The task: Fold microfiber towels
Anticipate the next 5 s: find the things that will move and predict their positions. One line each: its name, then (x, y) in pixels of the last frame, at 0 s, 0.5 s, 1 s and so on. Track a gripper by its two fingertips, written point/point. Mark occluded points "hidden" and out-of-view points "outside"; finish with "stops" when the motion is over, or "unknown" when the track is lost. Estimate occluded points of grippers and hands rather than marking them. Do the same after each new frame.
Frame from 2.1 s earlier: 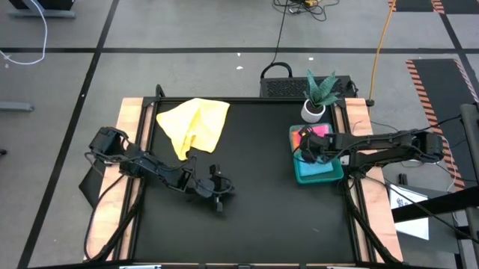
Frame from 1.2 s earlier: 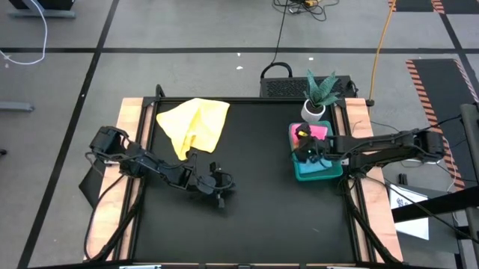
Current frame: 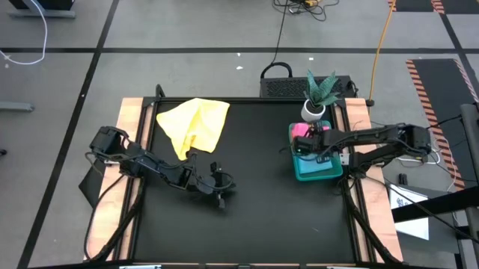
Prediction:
right gripper: (309, 131)/(308, 139) (305, 124)/(305, 126) (302, 126)/(301, 129) (302, 126)/(301, 129) (301, 130)/(301, 132) (301, 132)/(301, 134) (302, 131)/(302, 133) (301, 128)/(302, 133) (301, 125)/(303, 130) stops

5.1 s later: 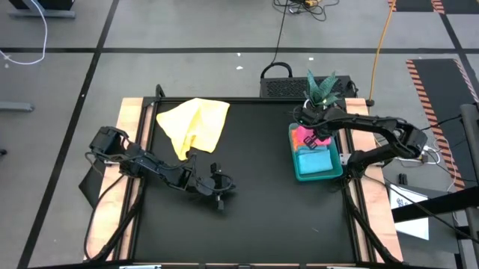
yellow microfiber towel: (194, 126) (194, 126) (194, 126) (194, 126) (194, 126) (194, 126) (194, 126) (194, 126) (195, 131) (203, 147) (228, 184)
left gripper: (236, 187)/(235, 194) (236, 187)/(235, 194) (235, 188)/(234, 194) (235, 188)/(234, 194) (235, 188)/(234, 194) (211, 167)/(216, 176) (211, 160)/(214, 167) (210, 152)/(212, 158) (216, 154)/(218, 159) (225, 164)/(225, 166) (224, 172)/(224, 174)
right gripper: (304, 126)/(307, 131) (306, 127)/(311, 133) (303, 129)/(308, 135) (317, 130)/(320, 137) (311, 126)/(314, 133) (294, 133)/(293, 142) (288, 152)/(288, 158) (282, 170)/(283, 174) (280, 178)/(281, 181) (276, 180)/(278, 184) (257, 189)/(261, 199)

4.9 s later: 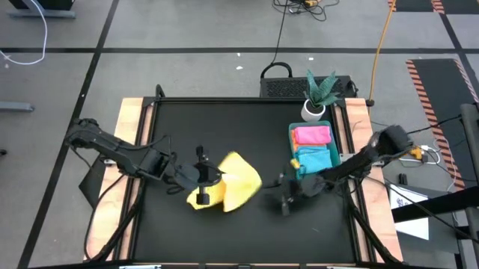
yellow microfiber towel: (228, 183) (227, 187) (227, 187) (227, 187) (227, 187) (227, 187) (227, 189) (231, 203) (235, 226) (233, 191) (233, 181)
left gripper: (225, 173)/(225, 175) (223, 170)/(223, 173) (222, 170)/(222, 173) (217, 170)/(217, 172) (215, 169)/(215, 171) (215, 171)/(215, 173) (211, 176)/(211, 178) (195, 197)/(195, 199) (189, 192)/(189, 194) (201, 159)/(201, 162) (204, 142)/(206, 152)
right gripper: (263, 186)/(266, 195) (237, 200)/(241, 214) (247, 180)/(248, 198) (240, 191)/(241, 205) (223, 196)/(226, 207) (221, 195)/(221, 206) (230, 197)/(231, 205) (261, 199)/(261, 201) (262, 199)/(262, 202) (262, 157)/(261, 161) (263, 145)/(262, 158)

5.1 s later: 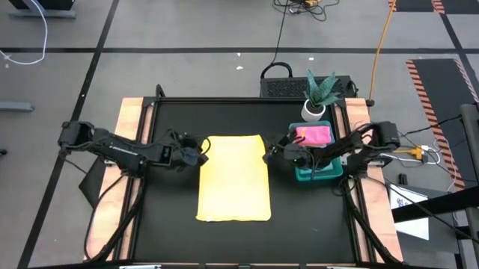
yellow microfiber towel: (234, 179) (234, 179) (234, 179) (234, 179) (234, 179) (235, 179) (235, 179) (235, 179) (236, 186) (239, 216) (239, 192)
left gripper: (204, 139)/(207, 150) (210, 171)/(211, 179) (195, 210)/(195, 220) (201, 211)/(201, 220) (201, 214)/(201, 217) (201, 214)/(201, 217) (201, 214)/(201, 217) (201, 215)/(201, 217) (200, 218)/(200, 220) (195, 218)/(195, 220) (199, 180)/(199, 182)
right gripper: (263, 142)/(263, 157) (258, 172)/(258, 179) (259, 217)/(264, 226) (260, 214)/(263, 226) (263, 208)/(265, 219) (267, 212)/(268, 216) (267, 211)/(268, 215) (264, 209)/(265, 217) (267, 214)/(268, 216) (280, 217)/(280, 219) (276, 180)/(276, 182)

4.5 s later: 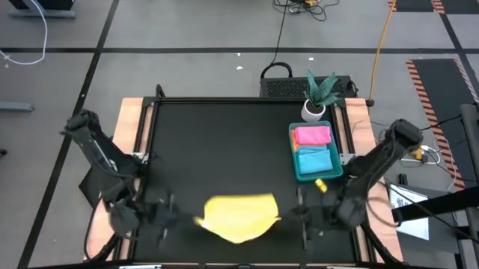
yellow microfiber towel: (239, 216) (239, 192) (239, 169) (239, 178) (239, 170) (240, 167) (242, 174) (242, 178) stops
left gripper: (195, 218)/(195, 220) (199, 180)/(199, 182) (202, 142)/(203, 144) (204, 166)/(204, 168) (202, 149)/(203, 151) (204, 147)/(204, 149) (207, 173)/(207, 175) (211, 186)/(211, 190) (214, 192)/(216, 197) (218, 197)/(221, 204) (230, 198)/(231, 208)
right gripper: (280, 217)/(280, 219) (276, 180)/(276, 182) (272, 143)/(272, 145) (271, 171)/(271, 174) (275, 153)/(275, 156) (276, 149)/(276, 152) (274, 177)/(274, 179) (270, 191)/(270, 194) (264, 196)/(264, 202) (258, 201)/(258, 209) (260, 195)/(261, 206)

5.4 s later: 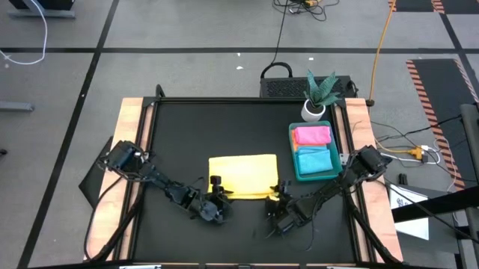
left gripper: (233, 192)/(232, 202) (233, 192)/(232, 202) (223, 194)/(223, 203) (213, 197)/(214, 205) (209, 196)/(211, 204) (214, 191)/(215, 199) (219, 186)/(219, 195) (220, 189)/(220, 197) (219, 197)/(219, 205) (222, 198)/(222, 201) (223, 186)/(224, 194)
right gripper: (269, 187)/(268, 199) (273, 192)/(274, 195) (273, 194)/(272, 199) (273, 195)/(269, 204) (268, 195)/(263, 205) (254, 190)/(252, 201) (240, 186)/(240, 197) (234, 187)/(235, 198) stops

